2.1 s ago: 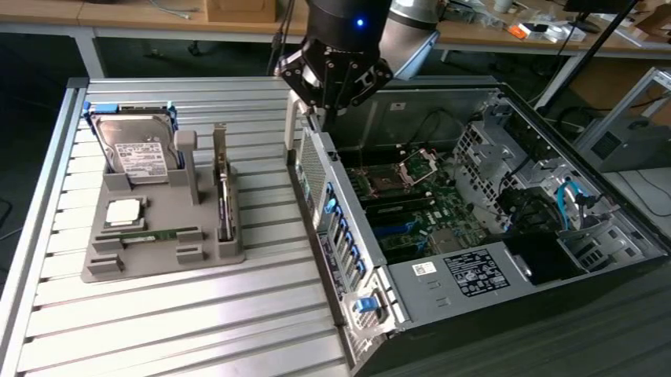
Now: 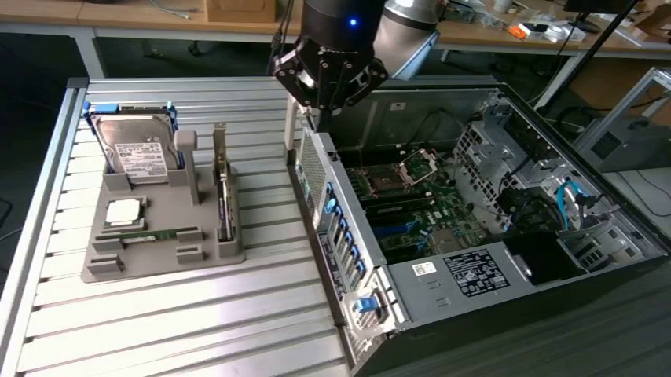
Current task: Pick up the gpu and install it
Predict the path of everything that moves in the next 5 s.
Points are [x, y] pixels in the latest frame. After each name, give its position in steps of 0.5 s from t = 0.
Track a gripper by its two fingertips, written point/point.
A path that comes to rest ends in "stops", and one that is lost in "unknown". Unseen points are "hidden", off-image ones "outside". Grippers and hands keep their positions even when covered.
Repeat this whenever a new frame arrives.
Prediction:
gripper: [321, 127]/[321, 127] [320, 127]/[320, 127] [319, 127]/[318, 127] [318, 127]/[317, 127] [316, 127]/[316, 127] [314, 127]/[313, 127] [313, 127]/[312, 127] [311, 127]/[311, 127] [310, 127]/[309, 127] stops

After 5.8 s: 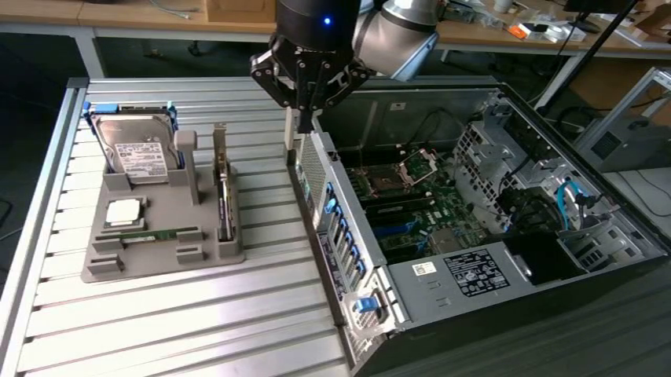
gripper: [303, 128]/[302, 128] [301, 128]/[300, 128] [299, 128]/[299, 128] [297, 128]/[297, 128] [294, 128]/[294, 128] [292, 128]/[291, 128] [290, 128]/[289, 128] [288, 128]/[288, 128] [286, 129]/[286, 129] stops

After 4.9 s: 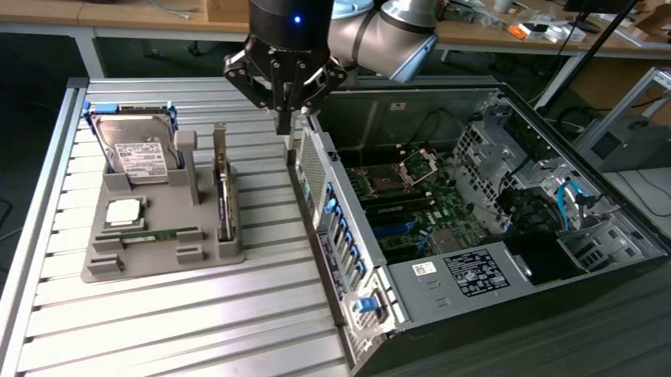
gripper: [283, 129]/[282, 129] [280, 129]/[280, 129] [278, 129]/[278, 129] [276, 129]/[276, 129] [273, 129]/[272, 129] [271, 129]/[270, 129] [268, 130]/[267, 130] [265, 130]/[264, 130] [262, 130]/[262, 130] stops

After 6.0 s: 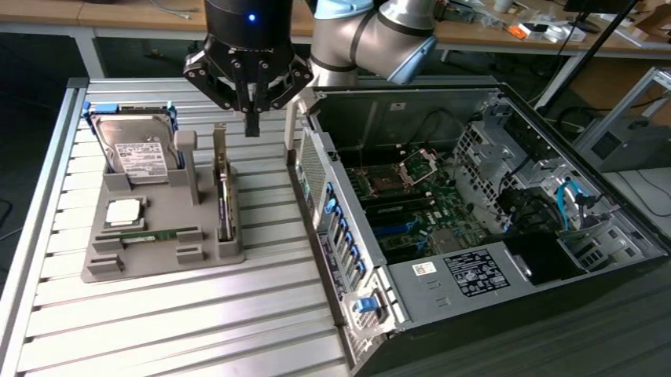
gripper: [252, 131]/[251, 131] [249, 131]/[249, 131] [246, 131]/[246, 131] [244, 131]/[243, 131] [241, 131]/[241, 131] [238, 131]/[238, 131] [234, 132]/[234, 132] [231, 132]/[231, 132] [228, 132]/[227, 132] [224, 132]/[224, 132] [221, 132]/[220, 132]

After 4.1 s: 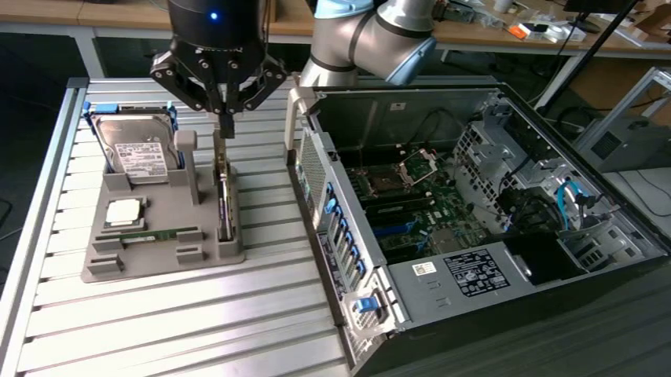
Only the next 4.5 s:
gripper: [227, 132]/[227, 132] [224, 132]/[223, 132] [220, 132]/[220, 132] [220, 132]/[220, 132] [220, 132]/[220, 132] [229, 132]/[211, 133] [237, 131]/[202, 132] stops

